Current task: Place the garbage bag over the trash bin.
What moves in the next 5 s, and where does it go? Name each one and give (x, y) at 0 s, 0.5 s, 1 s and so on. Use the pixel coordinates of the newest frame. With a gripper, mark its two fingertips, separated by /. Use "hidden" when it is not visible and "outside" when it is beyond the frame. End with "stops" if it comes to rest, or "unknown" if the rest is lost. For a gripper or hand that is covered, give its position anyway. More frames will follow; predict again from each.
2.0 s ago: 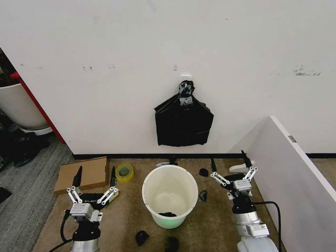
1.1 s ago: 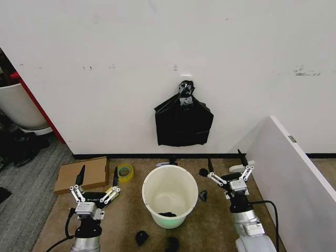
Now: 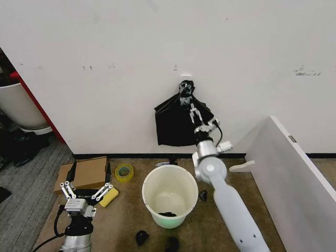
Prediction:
robot's right gripper: (196, 110)/(192, 99) (189, 101)/(184, 93) (186, 98)/(184, 96) (185, 99)/(185, 99) (185, 124)/(185, 124) (182, 145)/(182, 145) (180, 163)/(180, 163) (180, 171)/(180, 171) (188, 155)/(185, 156) (205, 160)/(191, 163) (213, 139)/(193, 143)

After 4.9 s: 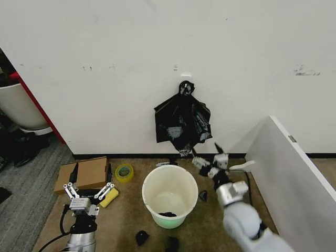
black garbage bag: (187, 123) (187, 123) (187, 122) (191, 124) (183, 124) (184, 125) (185, 126) (185, 126) (184, 129) (178, 140) (172, 162)
robot's left gripper: (78, 164)/(108, 164) (76, 164)/(106, 164) (76, 163)/(105, 163) (79, 149)/(107, 153) (115, 134)/(134, 146) (144, 109)/(158, 126) (163, 106)/(171, 124) (167, 120)/(170, 129) (155, 120)/(155, 120) (152, 137)/(152, 138) (143, 149)/(143, 149)
robot's right gripper: (213, 148)/(193, 150) (212, 132)/(196, 137) (205, 134)/(199, 136) (204, 133)/(204, 133) (189, 142)/(189, 142) (185, 144)/(185, 144) (184, 146)/(184, 146) (186, 144)/(186, 145) (194, 149)/(194, 149) (197, 165)/(197, 165) (192, 173)/(191, 173)

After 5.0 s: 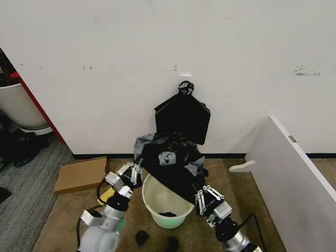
black garbage bag: (172, 162) (173, 169) (172, 177) (169, 182) (169, 183) (168, 187) (167, 190) (166, 190) (164, 195) stops
robot's left gripper: (143, 149)/(143, 149) (156, 164)/(156, 164) (155, 175)/(155, 175) (152, 171)/(152, 172) (151, 170)/(152, 170) (158, 185)/(158, 185) (156, 189)/(156, 189) (139, 192)/(140, 192) (136, 200)/(136, 200) (140, 200)/(140, 200) (136, 207)/(136, 207)
robot's right gripper: (192, 173)/(191, 173) (190, 172)/(190, 172) (175, 184)/(175, 184) (172, 186)/(172, 186) (174, 171)/(174, 171) (174, 174)/(174, 174) (180, 180)/(180, 180) (188, 213)/(188, 213) (194, 223)/(194, 223) (195, 217)/(195, 217) (196, 214)/(196, 214)

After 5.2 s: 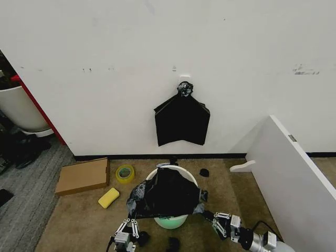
black garbage bag: (165, 196) (164, 199) (165, 200) (165, 202) (164, 205) (162, 208) (161, 209) (159, 210) (159, 207) stops
robot's left gripper: (137, 208)/(138, 208) (141, 210)/(141, 210) (142, 207)/(142, 207) (139, 209)/(139, 209) (138, 203)/(138, 203) (131, 205)/(136, 207) (122, 207)/(137, 216) (117, 202)/(136, 215) (117, 193)/(132, 209) (120, 188)/(133, 204) (132, 194)/(145, 209)
robot's right gripper: (202, 210)/(202, 210) (198, 221)/(198, 221) (194, 224)/(194, 224) (197, 223)/(196, 223) (198, 216)/(198, 216) (203, 220)/(201, 230) (207, 219)/(204, 244) (209, 199)/(202, 223) (206, 185)/(199, 207) (206, 174)/(196, 194) (186, 176)/(173, 195)

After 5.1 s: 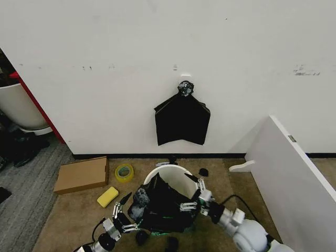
black garbage bag: (161, 207) (162, 205) (164, 204) (163, 203) (161, 206) (161, 207) (161, 207) (162, 207) (163, 201) (160, 195) (164, 189)
white plastic trash bin: (170, 196) (170, 196) (170, 196) (170, 196) (170, 196) (170, 196) (170, 196) (171, 196) (175, 194) (178, 194) (184, 193)
robot's left gripper: (131, 194)/(145, 209) (129, 193)/(143, 209) (126, 193)/(140, 209) (125, 193)/(139, 209) (117, 194)/(131, 211) (109, 191)/(124, 208) (94, 187)/(111, 202) (98, 188)/(115, 202) (95, 189)/(113, 203) (96, 187)/(114, 201) (98, 183)/(116, 196)
robot's right gripper: (184, 174)/(171, 192) (170, 171)/(158, 186) (170, 174)/(164, 181) (171, 178)/(171, 178) (175, 176)/(171, 181) (187, 162)/(174, 172) (192, 162)/(181, 172) (189, 167)/(182, 174) (189, 172)/(188, 173) (204, 179)/(203, 178) (210, 188)/(209, 188)

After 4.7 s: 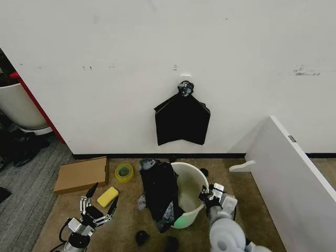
black garbage bag: (160, 194) (166, 186) (165, 198) (167, 197) (167, 197) (169, 196) (169, 196) (170, 196) (171, 196) (172, 196) (177, 195)
white plastic trash bin: (181, 195) (186, 191) (185, 201) stops
robot's left gripper: (98, 184)/(116, 197) (101, 182)/(119, 195) (116, 175)/(134, 187) (126, 173)/(144, 186) (105, 174)/(126, 176) (123, 182)/(142, 183) (141, 190)/(161, 189) (157, 189)/(176, 188) (158, 190)/(176, 188) (162, 192)/(172, 191) (164, 195)/(165, 195)
robot's right gripper: (205, 186)/(205, 186) (209, 191)/(209, 190) (212, 201)/(207, 198) (221, 179)/(204, 173) (189, 182)/(173, 181) (192, 184)/(187, 184) (189, 183)/(189, 183) (191, 182)/(190, 182) (190, 181)/(190, 181) (192, 179)/(192, 179) (202, 179)/(202, 179)

